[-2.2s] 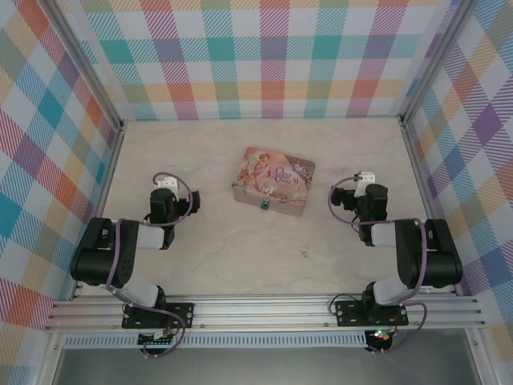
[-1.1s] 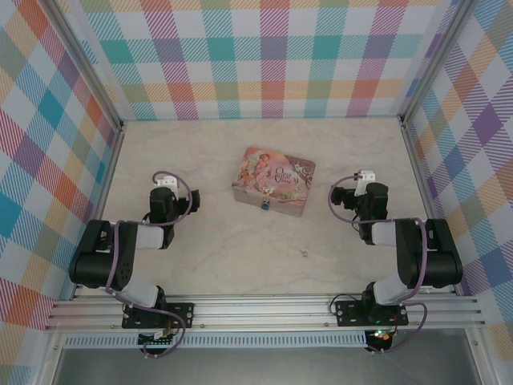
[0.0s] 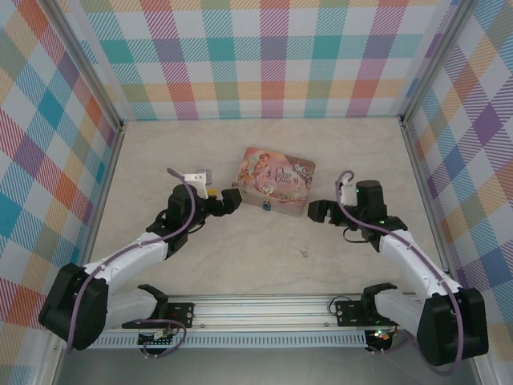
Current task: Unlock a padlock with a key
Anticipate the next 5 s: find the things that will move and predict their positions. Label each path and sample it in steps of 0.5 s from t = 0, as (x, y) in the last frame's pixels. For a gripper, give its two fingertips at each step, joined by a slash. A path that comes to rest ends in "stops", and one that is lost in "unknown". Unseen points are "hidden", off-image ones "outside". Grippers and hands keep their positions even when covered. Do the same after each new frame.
robot's right gripper: (310, 207)/(329, 207) (304, 245)/(317, 245) (303, 249)/(314, 247) (304, 250)/(313, 249) (308, 250)/(310, 249) (307, 251)/(310, 250) (307, 254)/(313, 253) (305, 256)/(312, 255) stops

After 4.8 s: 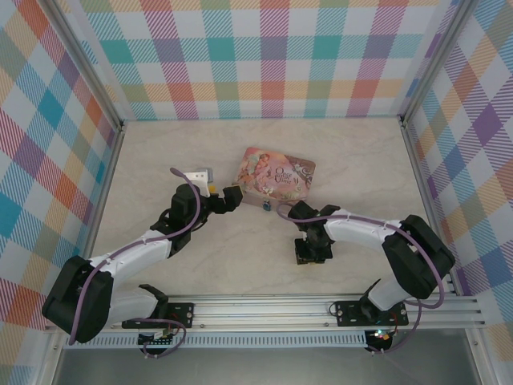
small silver key: hidden hidden (283, 235) (284, 237) (285, 240) (285, 240) hidden (274, 172) (278, 172) (286, 172) (288, 183)
robot's left gripper: (216, 185)/(240, 186) (216, 185)/(240, 186) (216, 185)/(240, 187) (216, 187)/(239, 188) (214, 185)/(238, 186) (213, 186)/(237, 187) (238, 185)/(256, 198) (268, 175)/(280, 188) (272, 172)/(281, 181) (277, 180)/(277, 181) (278, 190)/(278, 190)
robot's right gripper: (304, 259)/(312, 259) (307, 258)/(309, 257) (303, 251)/(303, 251) (289, 233)/(296, 232) (279, 233)/(287, 231) (283, 231)/(284, 231) (281, 182)/(282, 182) (280, 162)/(280, 162) (280, 165)/(280, 166) (284, 166)/(288, 170) (290, 177)/(296, 184)

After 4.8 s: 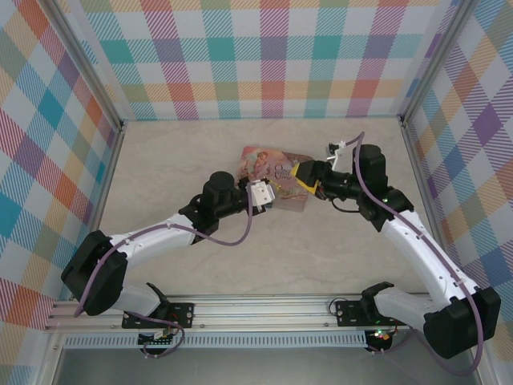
small silver key: (289, 175) (285, 195) (285, 194) (285, 194) (285, 193) (293, 183) (291, 174) stops
robot's left gripper: (278, 186)/(278, 186) (280, 189)/(280, 189) (283, 190)/(282, 190) (283, 189)/(283, 189) (279, 178)/(281, 198) (265, 168)/(280, 184) (280, 163)/(288, 165) (289, 165)/(292, 165) stops
robot's right gripper: (293, 169)/(300, 176) (289, 191)/(294, 198) (288, 189)/(291, 195) (287, 189)/(289, 192) (292, 189)/(292, 189) (301, 177)/(302, 178) (297, 171)/(297, 171) (294, 172)/(295, 172) (296, 175)/(297, 175) (290, 178)/(295, 174) (289, 175)/(292, 173)

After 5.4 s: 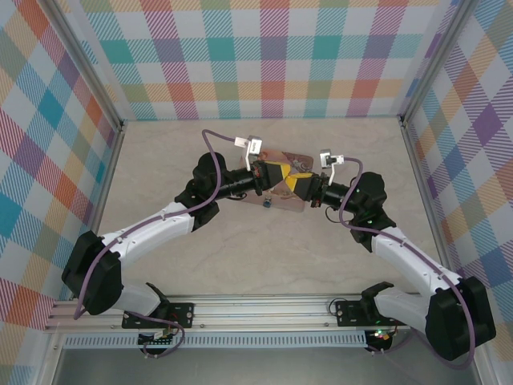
robot's left gripper: (289, 167)/(289, 167) (289, 167)/(289, 167) (259, 158)/(269, 162) (245, 202)/(258, 203) (253, 203)/(266, 208) (253, 191)/(265, 196) (258, 197)/(266, 203) (263, 196)/(274, 204) (264, 195)/(274, 202) (267, 195)/(273, 199) (269, 198)/(273, 200)

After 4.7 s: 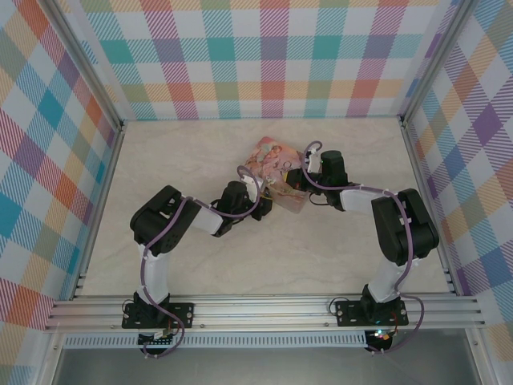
small silver key: (282, 176) (281, 177) (283, 180) (292, 198) (293, 207) (293, 207) (289, 205) (286, 203) (284, 200) stops
robot's left gripper: (269, 197)/(274, 200) (269, 200)/(273, 201) (271, 202)/(274, 202) (272, 198)/(276, 197) (276, 195)/(279, 194) (276, 198)/(279, 197) (277, 195)/(280, 194) stops
robot's right gripper: (286, 175)/(286, 175) (285, 176)/(285, 176) (287, 180)/(288, 180) (298, 193)/(298, 193) (299, 208)/(300, 208) (298, 205)/(299, 205) (297, 204)/(297, 203) (289, 203)/(290, 203) (289, 199)/(289, 199) (286, 197)/(287, 197) (286, 196)/(286, 196)

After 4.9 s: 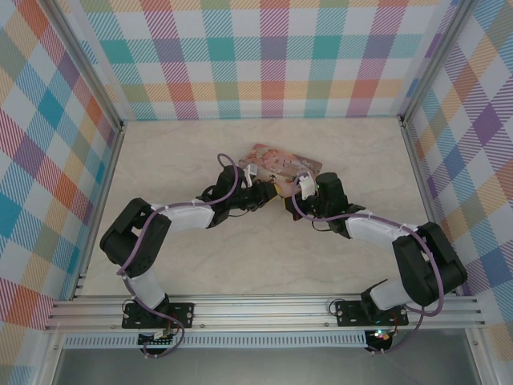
small blue padlock: (273, 180) (272, 180) (271, 179) (270, 178) (271, 182) (277, 198) (278, 206) stops
small silver key: (282, 197) (280, 195) (279, 193) (277, 191) (277, 193) (281, 206) stops
robot's left gripper: (278, 193)/(281, 191) (278, 192)/(281, 191) (278, 192)/(280, 190) (276, 189)/(279, 187) (278, 191)/(280, 189) (276, 207)/(283, 202) (263, 204)/(273, 195) (269, 205)/(275, 197) (275, 207)/(278, 201) stops
robot's right gripper: (285, 196)/(286, 196) (286, 196)/(287, 195) (284, 194)/(284, 194) (280, 188)/(280, 188) (281, 191)/(281, 191) (284, 208)/(285, 208) (285, 209)/(286, 209) (281, 208)/(281, 208) (281, 208)/(281, 208) (280, 208)/(281, 208) (282, 206)/(287, 207)

